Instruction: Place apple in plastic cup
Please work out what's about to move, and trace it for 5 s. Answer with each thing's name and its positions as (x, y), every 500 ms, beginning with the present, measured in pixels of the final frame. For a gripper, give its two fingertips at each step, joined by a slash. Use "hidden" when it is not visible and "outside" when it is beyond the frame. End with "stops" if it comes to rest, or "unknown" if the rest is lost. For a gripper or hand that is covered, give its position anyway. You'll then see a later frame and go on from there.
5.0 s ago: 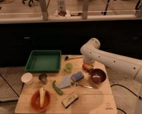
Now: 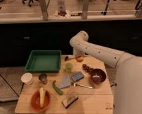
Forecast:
red-yellow apple: (79, 59) (79, 59) (78, 59) (77, 59) (76, 59) (76, 59) (75, 59) (74, 59) (73, 59) (72, 59) (72, 59)
robot's right gripper: (77, 59)/(76, 59) (75, 59)/(74, 59) (72, 59)/(71, 59) (71, 59)/(70, 59) (70, 59)/(70, 59) (70, 59)/(69, 59) (69, 59)/(69, 59) stops

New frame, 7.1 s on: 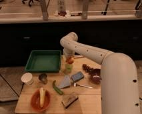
red-yellow apple: (70, 60) (68, 62) (68, 62) (68, 62) (68, 62) (69, 66) stops
robot's right gripper: (67, 61)/(67, 62) (66, 63)/(65, 63) (66, 63)/(65, 64) (69, 62)/(61, 65) (71, 60)/(60, 66) stops

